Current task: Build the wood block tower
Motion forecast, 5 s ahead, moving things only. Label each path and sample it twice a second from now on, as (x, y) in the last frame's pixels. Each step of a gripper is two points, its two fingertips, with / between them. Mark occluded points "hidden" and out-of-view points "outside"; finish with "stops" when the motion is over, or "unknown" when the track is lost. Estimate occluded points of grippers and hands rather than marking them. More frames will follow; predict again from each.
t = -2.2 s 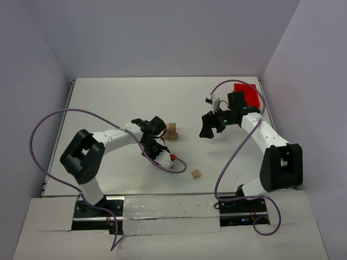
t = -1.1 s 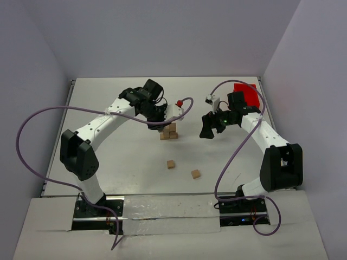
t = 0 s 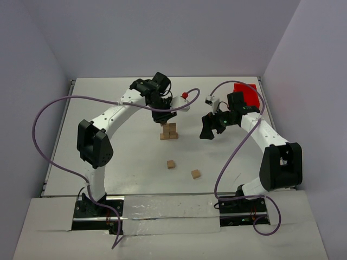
robot's left gripper: (164, 119)/(165, 124) (164, 118)/(165, 123) (165, 119)/(166, 125) (166, 120)/(166, 125) (166, 121)/(166, 126) (166, 121)/(167, 126) (167, 121)/(167, 126) (166, 117)/(168, 132) (156, 95)/(161, 113) (112, 90)/(127, 101) (115, 100)/(126, 110)
robot's right gripper: (200, 137)/(210, 128) (200, 137)/(210, 129) (200, 138)/(210, 130) (200, 138)/(210, 129) (200, 138)/(210, 130) (201, 138)/(210, 130) (200, 138)/(210, 130) (200, 138)/(210, 130) (200, 138)/(210, 129) (181, 156)/(183, 142) (172, 168)/(171, 155)

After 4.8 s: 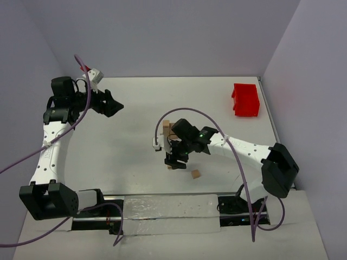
small wooden cube: (171, 164) (171, 164) (171, 164) (173, 154) (180, 127) (179, 121) (178, 121) (176, 121) stops
robot's left gripper: (111, 97)/(123, 105) (117, 101)/(127, 111) (117, 102)/(127, 113) (118, 102)/(127, 113) (119, 103)/(128, 113) (122, 104)/(130, 115) (122, 105)/(130, 116) (125, 105)/(133, 116) stops
robot's right gripper: (172, 168)/(172, 154) (171, 168)/(170, 155) (170, 169)/(169, 158) (171, 167)/(170, 161) (180, 127)/(181, 120) (179, 124)/(179, 117) (179, 124)/(179, 118) (177, 124)/(177, 118) stops

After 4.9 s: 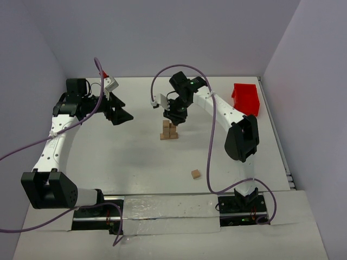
robot's right gripper: (175, 125)/(175, 119) (175, 125)/(175, 120) (174, 126)/(174, 120) (173, 127)/(173, 121) (173, 127)/(173, 121) (173, 127)/(173, 121) (173, 127)/(173, 121) (172, 128)/(172, 122) (173, 132)/(172, 117) (182, 135)/(182, 118) (201, 160)/(200, 143)

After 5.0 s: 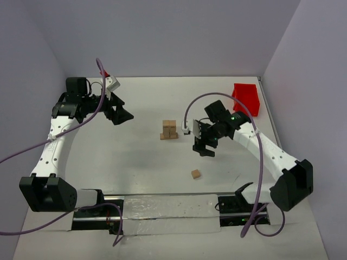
small wooden cube: (196, 174) (196, 174) (196, 174) hidden (195, 171) (184, 146) (172, 121) stops
robot's right gripper: (200, 155)/(201, 138) (196, 181)/(192, 165) (194, 181)/(190, 166) (196, 178)/(192, 166) (196, 175)/(194, 168) (180, 137)/(180, 131) (174, 125)/(174, 119) (172, 123)/(173, 117) stops

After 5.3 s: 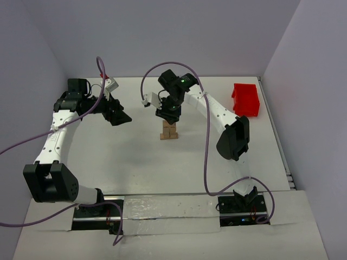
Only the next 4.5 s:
robot's left gripper: (124, 108)/(132, 119) (124, 109)/(132, 119) (124, 109)/(132, 119) (124, 109)/(132, 119) (124, 109)/(132, 119) (124, 108)/(132, 118) (124, 108)/(132, 118) (121, 106)/(130, 115) (108, 101)/(122, 106) (98, 117)/(115, 121)
robot's right gripper: (170, 124)/(170, 118) (170, 124)/(170, 118) (170, 124)/(170, 118) (170, 124)/(170, 118) (169, 124)/(169, 118) (169, 124)/(169, 118) (169, 130)/(169, 113) (167, 122)/(169, 104) (196, 108)/(207, 92) (221, 122)/(240, 118)

